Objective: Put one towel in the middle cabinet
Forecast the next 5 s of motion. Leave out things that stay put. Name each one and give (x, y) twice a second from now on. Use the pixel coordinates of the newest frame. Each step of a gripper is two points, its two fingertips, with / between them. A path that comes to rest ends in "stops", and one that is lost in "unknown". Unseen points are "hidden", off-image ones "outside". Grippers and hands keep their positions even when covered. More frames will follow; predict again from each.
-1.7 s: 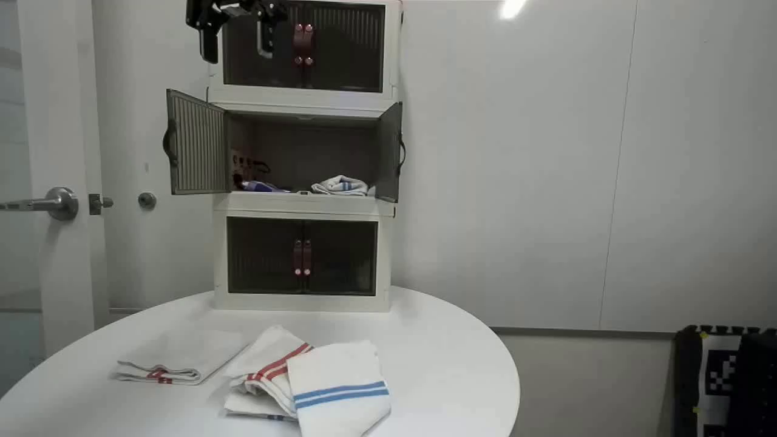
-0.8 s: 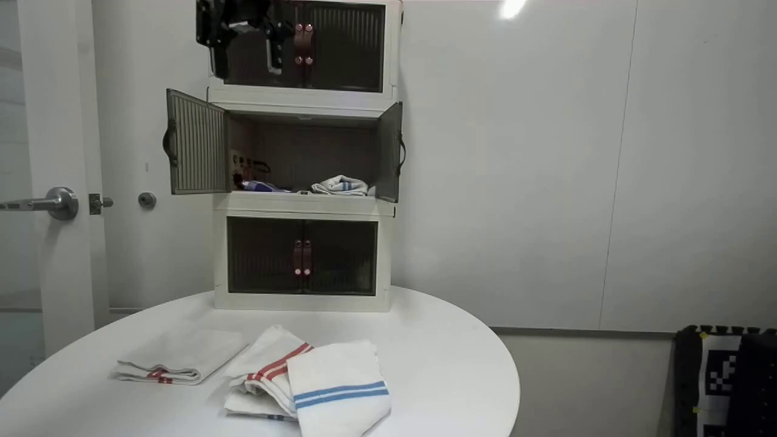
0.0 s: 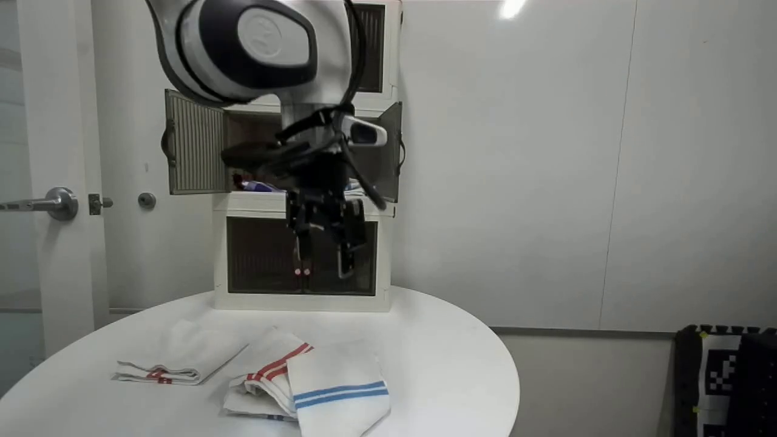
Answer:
white towel with blue stripes: (339, 388) (339, 388) (339, 388) (339, 389) (338, 393) (335, 395) (325, 386) (316, 354) (318, 333) (318, 315) (311, 295)
gripper: (346, 272)/(308, 258) (342, 335)/(310, 312) (358, 374)/(326, 350) (381, 400)/(346, 373) (384, 416)/(350, 386) (369, 411)/(355, 397) (357, 399)/(354, 396) (342, 338)/(339, 335) (332, 292)/(329, 290) (321, 270)/(318, 269) (317, 245)/(314, 244)

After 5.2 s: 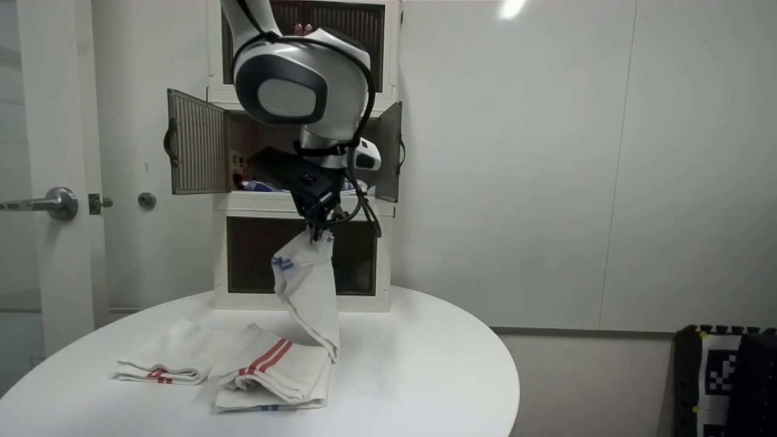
white towel with blue stripes: (308, 288) (306, 258) (305, 216) (307, 176) (320, 155) (342, 155) (348, 173) (346, 177) (344, 170) (344, 171) (344, 178)
gripper: (313, 241)/(311, 240) (314, 220)/(311, 218) (310, 176)/(307, 174) (307, 127)/(305, 125) (315, 113)/(312, 111) (349, 102)/(347, 100) (352, 139)/(350, 137) (345, 153)/(343, 151) (340, 147)/(338, 145) (339, 150)/(337, 148) (333, 177)/(332, 175)

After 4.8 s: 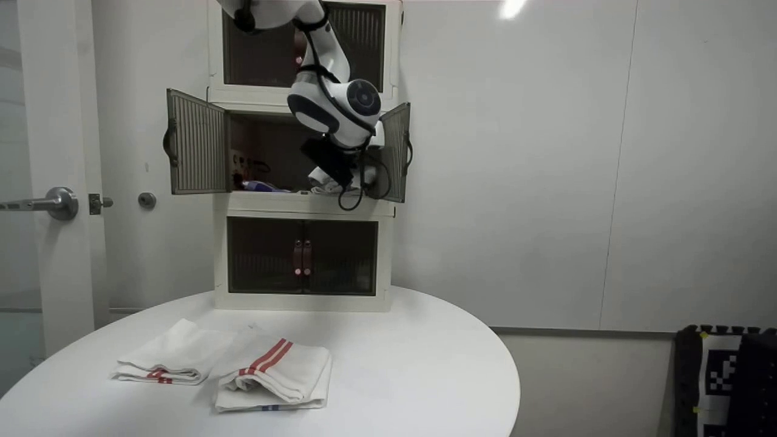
gripper: (335, 165)/(333, 163) (334, 186)/(326, 180) (342, 183)/(321, 167) (356, 180)/(328, 165) (362, 182)/(330, 171) (367, 182)/(332, 172) (356, 185)/(321, 174) (357, 197)/(329, 184) (364, 195)/(346, 185) (348, 185)/(345, 183) (344, 175)/(343, 174)

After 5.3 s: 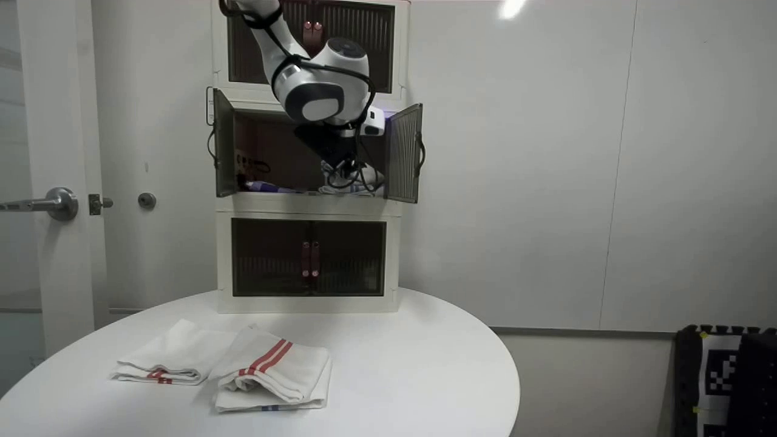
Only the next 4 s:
gripper: (344, 177)/(343, 176) (346, 190)/(345, 189) (349, 192)/(338, 183) (351, 188)/(328, 170) (350, 174)/(320, 156) (340, 172)/(301, 157) (318, 170)/(272, 158) (274, 154)/(215, 146) (246, 123)/(180, 117)

